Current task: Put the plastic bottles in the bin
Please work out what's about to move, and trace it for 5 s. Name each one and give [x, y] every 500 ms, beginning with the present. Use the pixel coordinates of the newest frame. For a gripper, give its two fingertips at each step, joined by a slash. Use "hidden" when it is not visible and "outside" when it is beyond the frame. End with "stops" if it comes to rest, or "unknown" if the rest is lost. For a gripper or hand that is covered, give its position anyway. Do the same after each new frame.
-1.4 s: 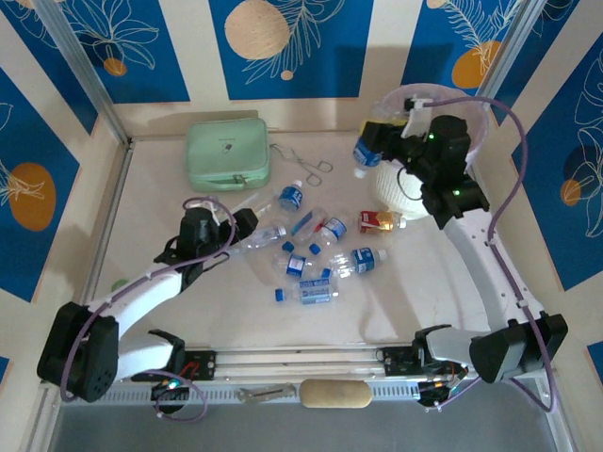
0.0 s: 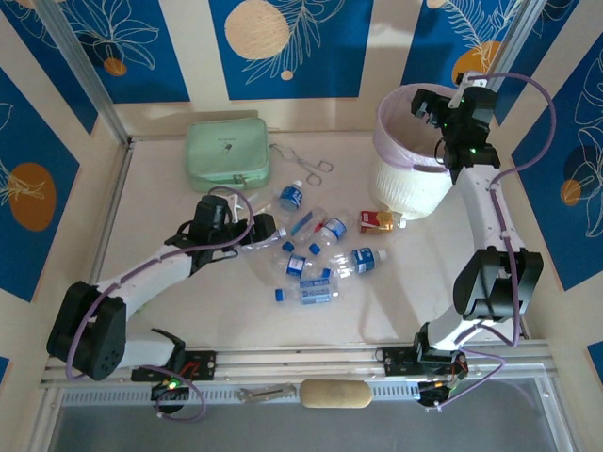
blue-capped bottle with pale blue label: [309, 292] [309, 292] [309, 292] [309, 292] [309, 292] [309, 294] [309, 298] [306, 267] [327, 203] [392, 131] [434, 101]
robot's left gripper: [249, 231]/[273, 224] [240, 232]/[266, 226] [221, 233]/[247, 223] [221, 233]/[247, 222] [218, 233]/[243, 221] [218, 233]/[243, 221] [217, 233]/[242, 221] [214, 234]/[240, 221] [223, 232]/[246, 220] [244, 232]/[267, 225] [250, 232]/[274, 228]
robot's right gripper: [424, 95]/[459, 104] [356, 133]/[391, 125] [293, 256]/[315, 238] [300, 305]/[318, 277] [303, 307]/[316, 275] [303, 307]/[313, 280] [303, 304]/[311, 285] [295, 294]/[302, 279] [311, 196]/[323, 190] [382, 118]/[399, 119] [440, 88]/[458, 92]

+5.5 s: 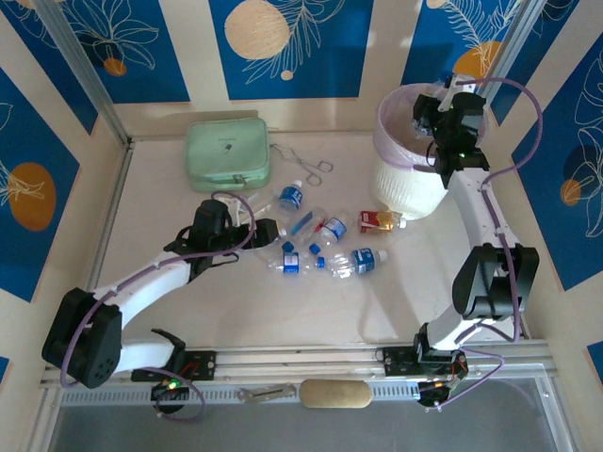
blue-capped bottle with pale blue label: [432, 104] [428, 117] [423, 131] stops
white-capped bottle with blue label: [355, 262] [355, 262] [355, 262] [355, 262] [355, 262] [355, 262] [355, 263] [354, 264] [351, 230] [361, 185] [413, 111]
robot's left gripper: [253, 232]/[277, 228] [252, 233]/[277, 230] [250, 232]/[275, 228] [234, 230]/[261, 222] [233, 231]/[260, 222] [232, 233]/[259, 225] stops
robot's right gripper: [426, 98]/[444, 102] [414, 97]/[447, 104] [405, 95]/[442, 102] [353, 190]/[384, 196] [359, 251]/[385, 274] [349, 250]/[367, 277] [346, 247]/[363, 272] [350, 254]/[363, 272] [353, 241]/[365, 254] [344, 181]/[361, 184] [405, 107]/[424, 111]

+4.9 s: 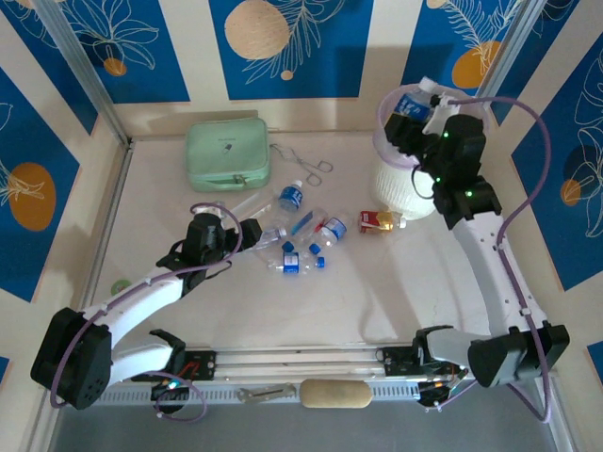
white-capped bottle with blue label: [408, 115] [434, 95] [418, 124] [415, 139] hidden hidden hidden hidden hidden hidden hidden
small blue-capped bottle with blue label: [295, 263] [295, 263] [295, 263] [295, 263] [295, 263] [295, 263] [295, 263] [295, 263] [294, 263] [294, 246] [303, 208]
robot's left gripper: [229, 234]/[255, 225] [229, 235]/[256, 226] [229, 236]/[256, 226] [229, 235]/[256, 226] [229, 234]/[256, 225] [214, 228]/[239, 215] [212, 238]/[236, 224] [214, 237]/[238, 223] stops
robot's right gripper: [393, 116]/[412, 120] [425, 94]/[443, 99] [415, 111]/[437, 118] [411, 102]/[443, 114] [338, 166]/[368, 163] [280, 255]/[297, 235] [276, 274]/[288, 247] [284, 278]/[290, 248] [283, 274]/[288, 251] [283, 271]/[286, 255] [281, 207]/[292, 195]

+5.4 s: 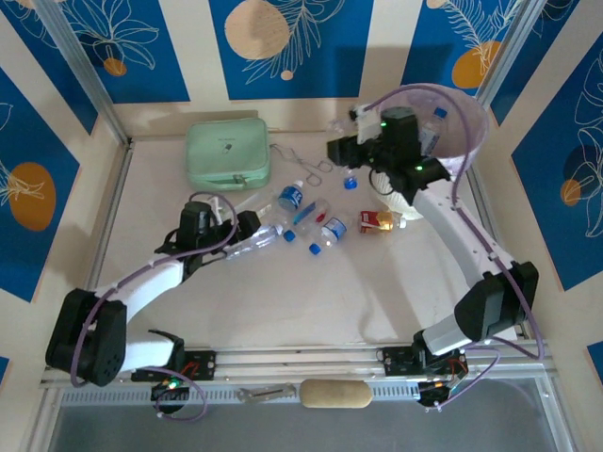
small blue-capped bottle with blue label: [343, 153] [422, 95] [414, 117] [408, 133] [405, 140] stops
clear ribbed bottle: [253, 242] [253, 242] [253, 242] [253, 242] [253, 242] [253, 244] [254, 245] [256, 247] [260, 240] [278, 211] [292, 202]
robot's left gripper: [235, 231]/[258, 220] [260, 227]/[284, 222] [253, 227]/[280, 225] [244, 225]/[273, 224] [235, 227]/[263, 226] [233, 232]/[262, 234] [234, 252]/[263, 254] [238, 261]/[262, 266] [244, 260]/[258, 263] [269, 230]/[281, 232] [289, 222]/[298, 224]
robot's right gripper: [330, 145]/[345, 139] [414, 82]/[433, 83] [422, 91]/[441, 95] [414, 88]/[448, 97] [351, 137]/[385, 136] [333, 183]/[365, 181] [330, 180]/[361, 180] [329, 180]/[360, 180] [326, 182]/[356, 186] [307, 184]/[330, 190] [289, 189]/[307, 194]

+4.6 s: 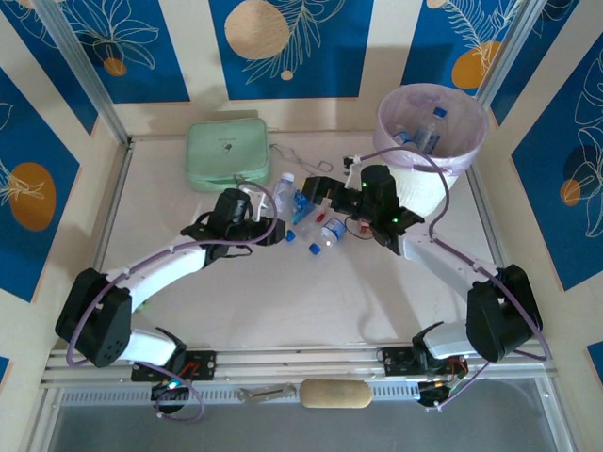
clear ribbed bottle: [281, 207] [294, 201] [309, 197] [324, 193] [372, 152] [433, 98] [426, 113] [400, 134] stops
robot's left gripper: [273, 227]/[285, 229] [291, 223]/[300, 225] [293, 224]/[306, 228] [263, 228]/[287, 231] [244, 236]/[272, 233] [249, 238]/[277, 235] [249, 239]/[277, 236] [248, 239]/[276, 236] [233, 213]/[261, 207] [231, 199]/[260, 200] [232, 213]/[261, 215]
robot's right gripper: [304, 185]/[326, 191] [289, 189]/[306, 194] [289, 189]/[299, 192] [308, 185]/[320, 186] [371, 119]/[389, 118] [433, 74]/[455, 76] [427, 95]/[447, 100] [425, 85]/[459, 95] [376, 120]/[411, 122] [341, 189]/[369, 193] [340, 187]/[368, 191]

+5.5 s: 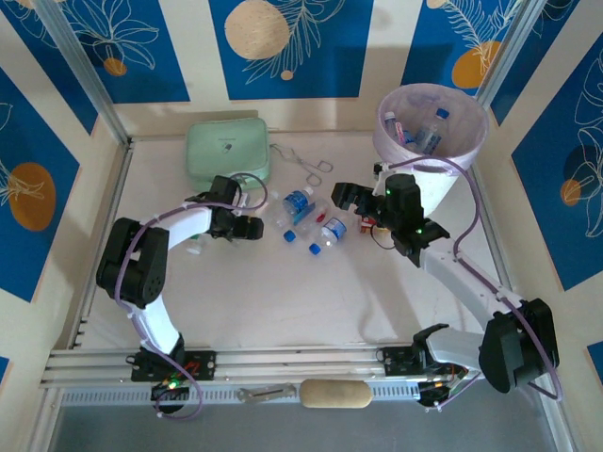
clear bottle with cream label: [248, 214] [244, 216] [252, 200] [289, 199] [303, 203] [314, 201] [348, 182] [386, 148] [424, 114] [426, 121] [424, 137]
robot's left gripper: [232, 231]/[257, 233] [235, 232]/[252, 233] [246, 223]/[261, 224] [281, 222]/[294, 224] [295, 226]/[307, 229] [291, 226]/[313, 232] [248, 219]/[277, 219] [234, 230]/[263, 224] stops
robot's right gripper: [337, 188]/[365, 193] [337, 188]/[364, 194] [330, 187]/[355, 193] [298, 185]/[322, 190] [295, 189]/[314, 193] [298, 191]/[311, 194] [352, 154]/[366, 157] [418, 81]/[439, 83] [441, 81]/[461, 87] [426, 85]/[445, 91] [427, 88]/[457, 102]

